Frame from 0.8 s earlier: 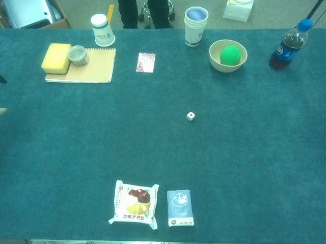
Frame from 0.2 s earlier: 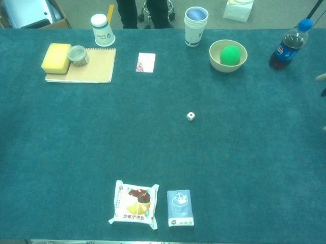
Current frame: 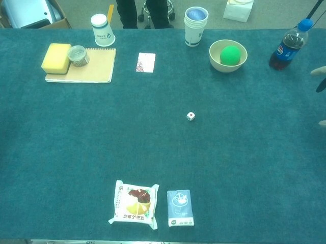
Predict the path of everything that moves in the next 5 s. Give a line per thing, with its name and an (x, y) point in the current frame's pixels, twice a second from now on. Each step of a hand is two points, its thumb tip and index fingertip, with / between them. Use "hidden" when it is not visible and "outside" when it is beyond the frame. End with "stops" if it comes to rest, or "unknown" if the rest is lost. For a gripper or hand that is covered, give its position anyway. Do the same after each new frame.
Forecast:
right robot hand: (320, 123)/(311, 74) (299, 89)/(278, 68) (268, 76)/(246, 71) (234, 80)/(216, 81) (217, 90)/(200, 94) (211, 97)/(194, 102) (208, 104)/(190, 109) (204, 111)/(186, 117) (206, 115)/(189, 122) (206, 115)/(189, 122) (209, 113)/(192, 118)

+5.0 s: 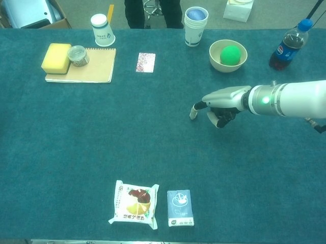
small white die: (193, 113) (195, 110) (194, 107) (194, 107) (194, 107) (194, 107) (193, 107) (191, 106) (188, 106) stops
right robot hand: (209, 113)/(192, 118) (212, 108)/(196, 113) (218, 100)/(201, 104) (217, 98)/(200, 102) (218, 99)/(201, 103) (217, 102)/(200, 106) (215, 102)/(198, 107) (211, 100)/(194, 105) (209, 98)/(192, 102) (230, 91)/(210, 91) (285, 84)/(270, 71)

